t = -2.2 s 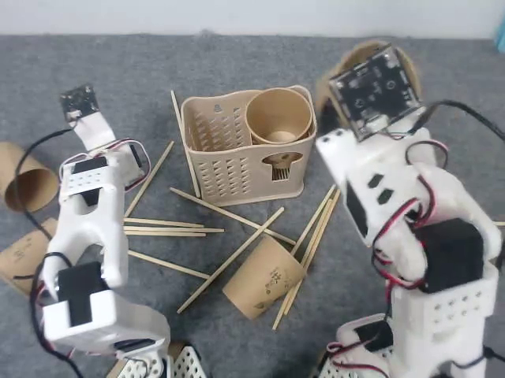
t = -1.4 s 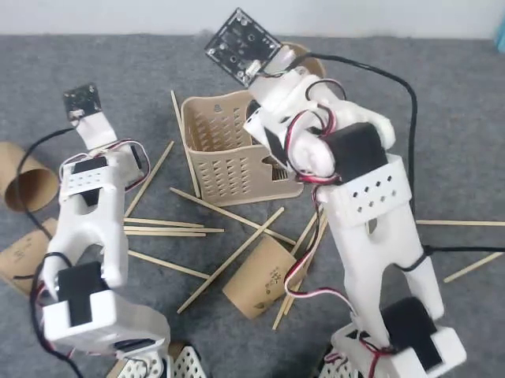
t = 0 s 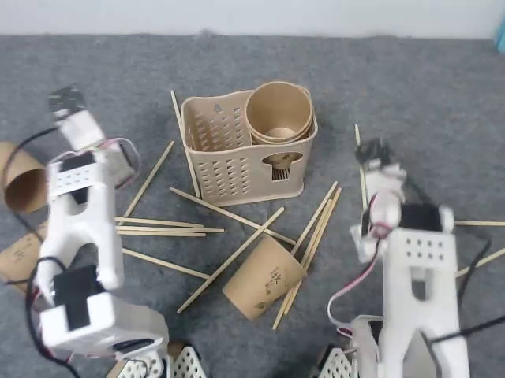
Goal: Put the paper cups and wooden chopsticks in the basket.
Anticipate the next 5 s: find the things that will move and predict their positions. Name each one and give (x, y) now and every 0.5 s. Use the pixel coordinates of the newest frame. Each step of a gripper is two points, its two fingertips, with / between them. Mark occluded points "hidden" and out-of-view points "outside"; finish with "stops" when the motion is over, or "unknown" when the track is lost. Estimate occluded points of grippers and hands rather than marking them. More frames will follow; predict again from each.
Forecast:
brown paper cup: (22, 176) (22, 176) (22, 176) (21, 177) (17, 176) (27, 166) (33, 121) (122, 70) (263, 44) (268, 76) (273, 105)
left gripper: (109, 175)/(99, 178) (72, 198)/(55, 201) (41, 212)/(18, 214) (29, 191)/(9, 191) (18, 184)/(9, 183) (17, 173)/(10, 173) (14, 132)/(7, 134) (98, 84)/(91, 85) (234, 55)/(226, 56) (243, 81)/(235, 81) (258, 97)/(238, 99)
right gripper: (372, 222)/(385, 219) (369, 240)/(380, 236) (366, 254)/(376, 250) stops

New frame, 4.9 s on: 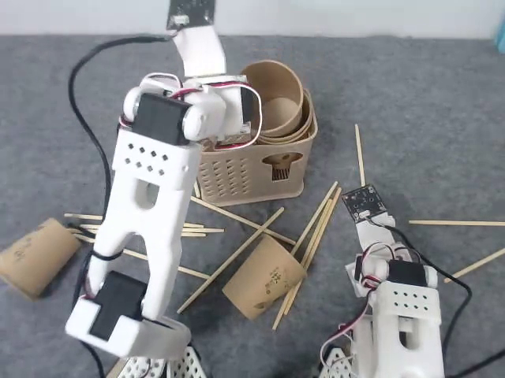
brown paper cup: (271, 102) (278, 114) stops
brown paper cup: (36, 258) (36, 258) (36, 258) (36, 258) (36, 258) (36, 258) (36, 258) (36, 258) (36, 257) (33, 250) (31, 244)
left gripper: (249, 101)/(241, 101) (288, 89)/(235, 97) (294, 103)/(264, 106) (266, 108)/(260, 108) (267, 117)/(262, 116) (223, 102)/(217, 101) (153, 115)/(145, 114) (68, 223)/(54, 223) (48, 256)/(30, 263) (29, 256)/(17, 258) (10, 256)/(3, 253)

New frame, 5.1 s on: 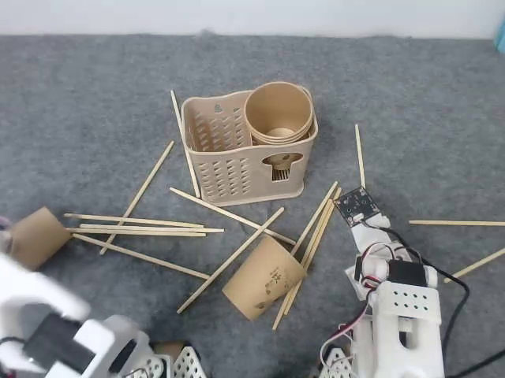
brown paper cup: (30, 243) (45, 229) (56, 209) (79, 172) (118, 117) (194, 64) (286, 55) (278, 81) (278, 88) (278, 109) (278, 109)
wooden chopstick: (151, 228) (154, 221) stops
wooden chopstick: (137, 232) (144, 226) stops
left gripper: (6, 256)/(0, 252) (24, 232)/(18, 229) (38, 198)/(31, 196) (69, 150)/(62, 149) (125, 93)/(117, 92) (216, 46)/(208, 44) (318, 39)/(311, 38) (306, 88)/(300, 83) (306, 96)/(298, 90) (323, 85)/(272, 77) (250, 122)/(204, 118)

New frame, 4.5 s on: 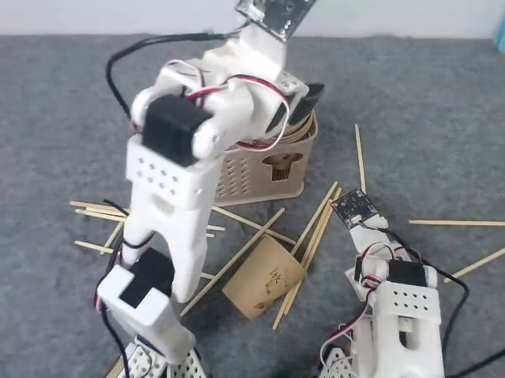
brown paper cup: (264, 278) (264, 278) (264, 278) (264, 278) (264, 278) (264, 278) (264, 278) (264, 278) (253, 289) (232, 317) (218, 323)
left gripper: (323, 85)/(272, 77) (250, 122)/(204, 118) (187, 162)/(146, 163) (161, 218)/(125, 221) (141, 242)/(111, 247) (126, 245)/(100, 252) (101, 243)/(83, 252) (88, 241)/(74, 250) stops
right gripper: (369, 254)/(379, 250) (369, 254)/(379, 250) (369, 254)/(379, 250) (369, 254)/(379, 250) (352, 254)/(361, 249) (324, 254)/(332, 248) (313, 249)/(322, 243) (316, 241)/(326, 236) (295, 259)/(305, 252) (260, 302)/(264, 293) (228, 312)/(231, 303)

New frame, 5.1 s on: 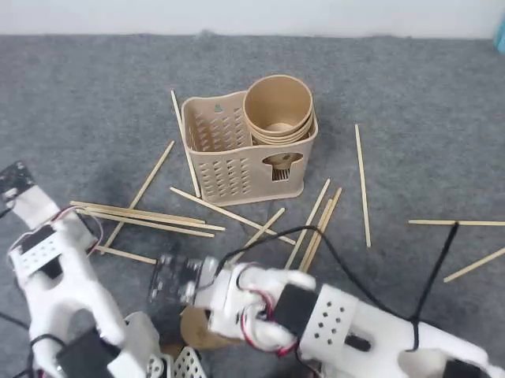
brown paper cup: (216, 321) (212, 317) (210, 316) (214, 303) (227, 272) (249, 202) (264, 89) (271, 96) (278, 105) stops
left gripper: (85, 243)/(71, 252) (66, 243)/(54, 254) stops
right gripper: (223, 309)/(225, 300) (208, 301)/(216, 280) (217, 310)/(226, 294) (229, 299)/(238, 288) (245, 260)/(252, 252) (278, 191)/(286, 187) (302, 79)/(311, 77) (298, 101)/(307, 99) (331, 102)/(359, 98) (422, 126)/(446, 129) (394, 138)/(415, 140)

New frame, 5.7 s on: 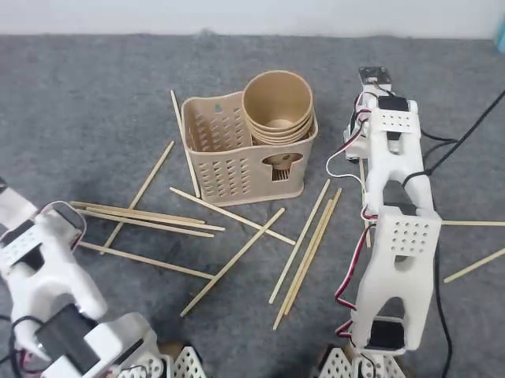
wooden chopstick: (362, 186) (365, 188) (401, 172) (411, 161) (383, 145) (335, 104) (281, 56) (242, 43) (225, 83) (247, 129) (254, 156)
right gripper: (353, 156)/(371, 154) (357, 159)/(365, 158) (397, 146)/(404, 146) (409, 140)/(416, 141) (377, 120)/(386, 119) (331, 78)/(341, 77) (282, 29)/(292, 30) (243, 15)/(253, 16) (221, 54)/(230, 52) (253, 69)/(277, 65) (349, 104)/(376, 106)

